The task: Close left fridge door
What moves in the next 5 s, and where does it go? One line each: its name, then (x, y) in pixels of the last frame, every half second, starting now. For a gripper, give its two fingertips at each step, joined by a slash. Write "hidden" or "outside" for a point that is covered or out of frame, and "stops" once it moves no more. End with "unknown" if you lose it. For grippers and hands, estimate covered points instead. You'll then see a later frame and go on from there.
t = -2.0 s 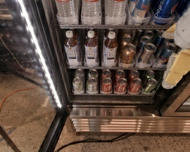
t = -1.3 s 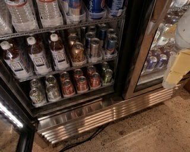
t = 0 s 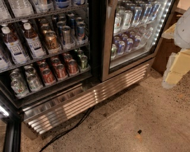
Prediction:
steel-framed glass fridge door: (7, 123) (10, 114) (11, 105) (13, 98) (14, 91) (17, 84) (18, 79) (21, 69) (36, 55) (50, 45) (50, 45)
robot gripper: (162, 36)/(166, 87) (162, 36)/(166, 87) (163, 36)/(167, 87) (162, 36)/(166, 87) (163, 36)/(167, 87) (162, 36)/(166, 87) (163, 36)/(167, 87) (162, 36)/(166, 87) (162, 36)/(166, 87) (159, 36)/(163, 87) (150, 38)/(155, 86)

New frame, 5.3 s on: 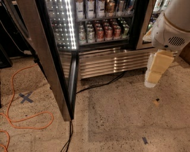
steel-framed glass fridge door: (50, 45) (50, 45) (50, 45) (50, 45) (50, 45) (50, 45) (50, 45) (93, 46) (117, 49) (134, 56) (138, 62)
robot gripper: (143, 39)/(149, 86) (121, 40)/(127, 88) (104, 45)/(111, 96) (106, 53)/(118, 115) (106, 55)/(119, 121) (95, 54)/(107, 118) (83, 54)/(90, 116) stops

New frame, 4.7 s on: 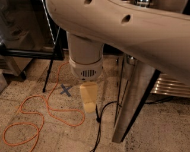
steel-framed glass fridge door: (142, 61) (138, 62) (137, 62) (135, 60) (141, 55) (141, 53) (141, 52) (138, 51) (131, 51) (123, 52) (113, 51)
robot gripper: (84, 54)/(91, 116) (83, 54)/(90, 116) (83, 54)/(90, 116) (83, 50)/(89, 110) (86, 39)/(89, 95) (91, 33)/(93, 86) (95, 27)/(96, 78) (99, 23)/(100, 71) (102, 21)/(102, 68) (105, 19)/(104, 66) (106, 18)/(104, 65)

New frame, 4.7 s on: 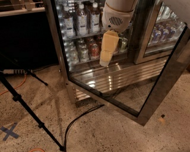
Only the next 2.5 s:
steel-framed glass fridge door: (120, 52) (109, 51) (98, 50) (88, 50) (80, 53) (74, 55)

